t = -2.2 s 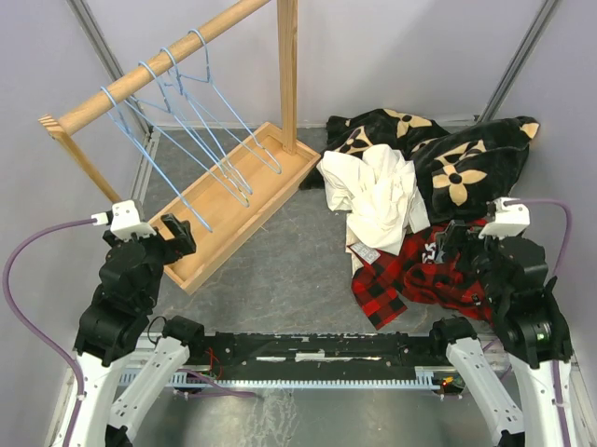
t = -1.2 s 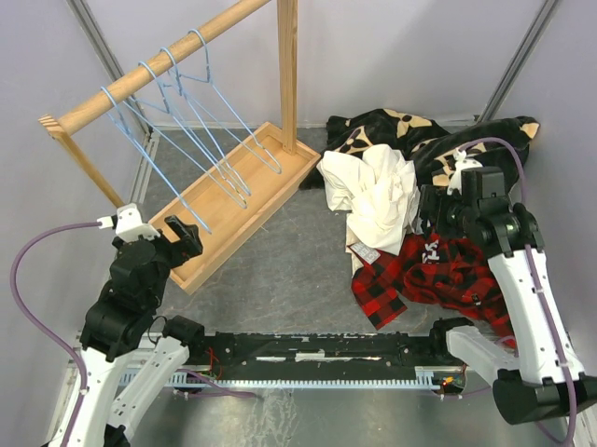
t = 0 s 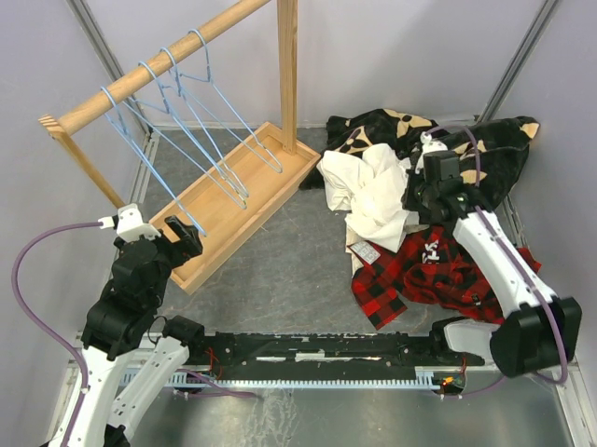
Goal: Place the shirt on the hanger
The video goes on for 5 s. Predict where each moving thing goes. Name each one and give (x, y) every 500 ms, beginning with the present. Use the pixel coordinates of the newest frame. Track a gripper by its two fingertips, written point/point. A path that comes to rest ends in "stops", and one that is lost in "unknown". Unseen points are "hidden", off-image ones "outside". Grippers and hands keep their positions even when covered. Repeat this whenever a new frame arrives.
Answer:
white collared shirt: (374, 194) (384, 174) (386, 168) (378, 187) (345, 261) (345, 261) (345, 261) (351, 246) (359, 226) (368, 206) (379, 192)
robot's left gripper: (163, 238)/(195, 225) (161, 239)/(193, 225) (161, 239)/(193, 225) (160, 239)/(192, 225) (162, 239)/(195, 225) (174, 242)/(203, 228) (195, 250)/(221, 235) (198, 250)/(224, 236) (195, 249)/(221, 235) stops
robot's right gripper: (403, 198)/(403, 198) (430, 134)/(430, 134) (445, 73)/(445, 73) (375, 146)/(376, 145) (337, 257)/(367, 236) (369, 236)/(405, 227) (377, 222)/(410, 221) (351, 206)/(379, 199) (360, 190)/(360, 190) (415, 72)/(415, 72) (414, 55)/(414, 55)

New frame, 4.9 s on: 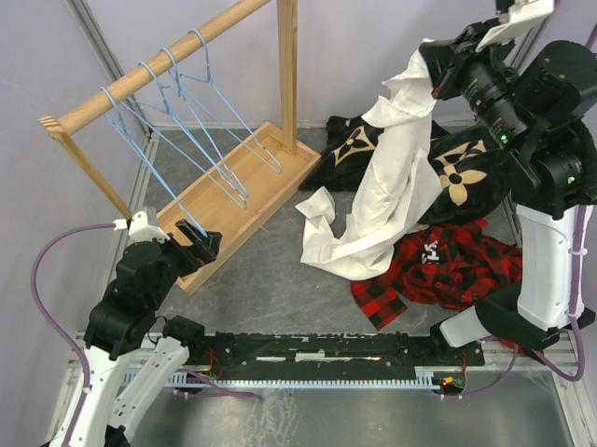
white collared shirt: (382, 187) (357, 230) (331, 243) (326, 250) (326, 250) (333, 240) (375, 183) (380, 177) (324, 240) (324, 246) (324, 253)
robot's left gripper: (192, 245)/(219, 232) (192, 245)/(219, 232) (194, 245)/(221, 232) (194, 245)/(221, 232) (194, 246)/(222, 232) (194, 246)/(221, 233) (194, 246)/(221, 233) (194, 245)/(221, 232) (193, 245)/(220, 232) (196, 249)/(223, 234) (230, 268)/(248, 254)
robot's right gripper: (424, 45)/(424, 45) (315, 173)/(315, 173) (317, 268)/(343, 245) (362, 211)/(395, 204) (358, 200)/(387, 198) (381, 174)/(381, 174) (421, 81)/(421, 81) (400, 79)/(400, 79) (269, 261)/(287, 237) (334, 234)/(361, 213) (333, 239)/(355, 219)

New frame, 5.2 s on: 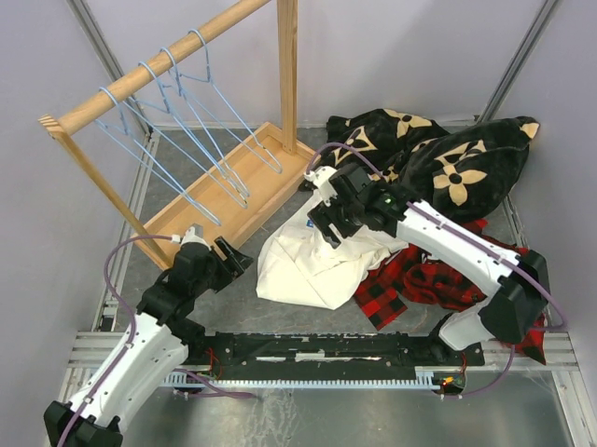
white collared shirt: (325, 255) (325, 254) (330, 245) (335, 249) (340, 255) (340, 255) (340, 255) (339, 254) (341, 240) (355, 221) (359, 229)
robot's left gripper: (235, 272)/(253, 259) (241, 280)/(259, 266) (242, 280)/(259, 267) (244, 276)/(262, 262) (247, 276)/(265, 264) (251, 276)/(269, 265) (250, 277)/(267, 266) (249, 278)/(266, 267) (243, 267)/(262, 256) (231, 257)/(253, 245) (224, 248)/(249, 239)
robot's right gripper: (324, 239)/(345, 219) (327, 226)/(334, 221) (373, 234)/(373, 234) (396, 279)/(419, 276) (359, 263)/(380, 256) (337, 269)/(356, 262) (324, 264)/(342, 259) (322, 257)/(322, 257) (345, 211)/(345, 211) (383, 161)/(383, 161) (391, 145)/(391, 145)

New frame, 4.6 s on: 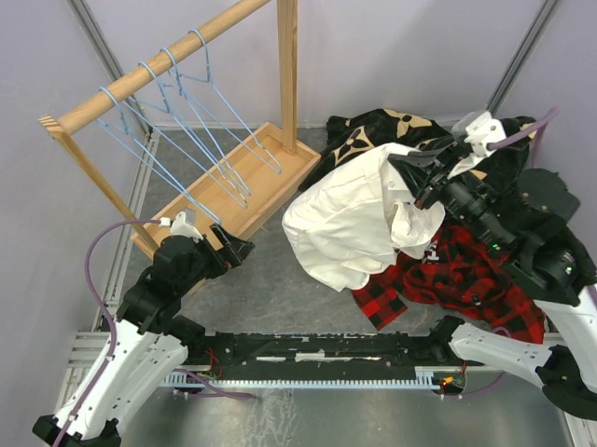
white collared shirt: (360, 216) (359, 234) (340, 258) stops
robot's left gripper: (229, 255)/(252, 243) (223, 246)/(247, 238) (223, 248)/(248, 240) (233, 256)/(257, 248) (234, 255)/(258, 247) (234, 256)/(258, 248) (238, 251)/(259, 245) (263, 260)/(283, 261) (275, 267)/(297, 275) (284, 272)/(307, 285) (282, 273)/(298, 281)
robot's right gripper: (391, 153)/(391, 153) (373, 164)/(373, 164) (296, 298)/(307, 273) (325, 284)/(344, 254) (328, 319)/(335, 285) (328, 314)/(329, 285) (333, 283)/(333, 283) (333, 279)/(333, 279) (324, 268)/(324, 268) stops

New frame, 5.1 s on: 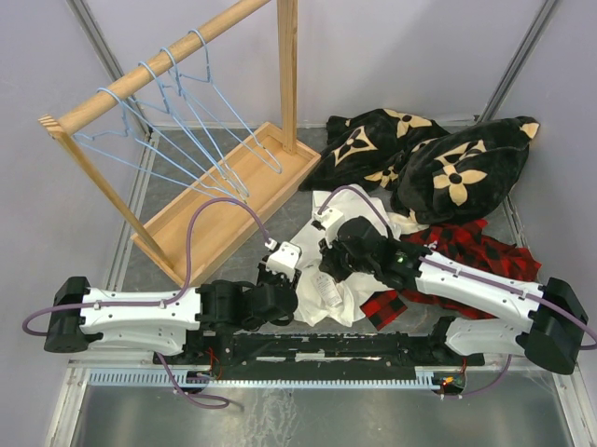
white collared shirt: (340, 261) (340, 261) (340, 260) (341, 259) (341, 259) (341, 258) (330, 254) (330, 223) (342, 178) (359, 159) (353, 218)
robot's left gripper: (282, 274)/(296, 280) (283, 277)/(297, 283) (284, 278)/(284, 278) (281, 270)/(281, 270) (280, 270)/(280, 270) (280, 270)/(280, 270) (275, 250)/(276, 250) (309, 209)/(309, 209) (305, 72)/(305, 73) (297, 18)/(297, 18) (321, 121)/(321, 122)
robot's right gripper: (320, 267)/(320, 267) (317, 274)/(317, 274) (328, 275)/(341, 263) (332, 298)/(349, 284) (330, 304)/(347, 290) (338, 293)/(344, 290) (342, 254)/(342, 254) (364, 210)/(364, 210) (425, 93)/(425, 93) (445, 39)/(445, 39) (410, 146)/(410, 146)

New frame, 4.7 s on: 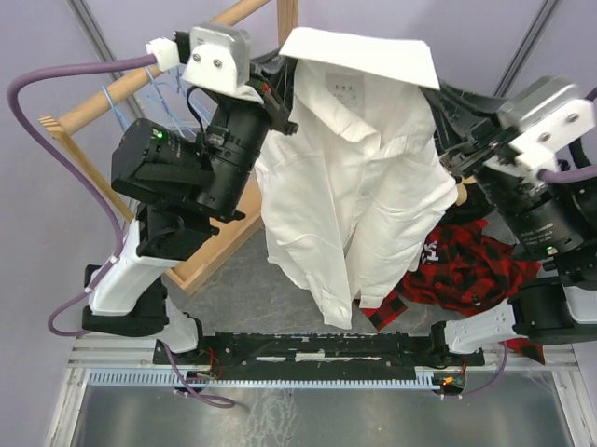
white collared shirt: (354, 171) (353, 258) (354, 274) stops
robot's left gripper: (299, 46)/(299, 46) (346, 208)/(346, 208) (316, 263)/(316, 263) (302, 257)/(322, 261) (291, 269)/(318, 278) (285, 285)/(311, 296) (306, 285)/(334, 301) (297, 298)/(323, 317) (289, 299)/(315, 317) (281, 298)/(308, 316) (273, 297)/(299, 312)
robot's right gripper: (426, 75)/(426, 75) (393, 201)/(393, 201) (376, 254)/(376, 254) (360, 265)/(372, 261) (361, 262)/(387, 255) (359, 249)/(385, 237) (333, 206)/(359, 191) (295, 170)/(318, 156) (254, 171)/(275, 156) (243, 163)/(253, 154) (256, 147)/(256, 147)

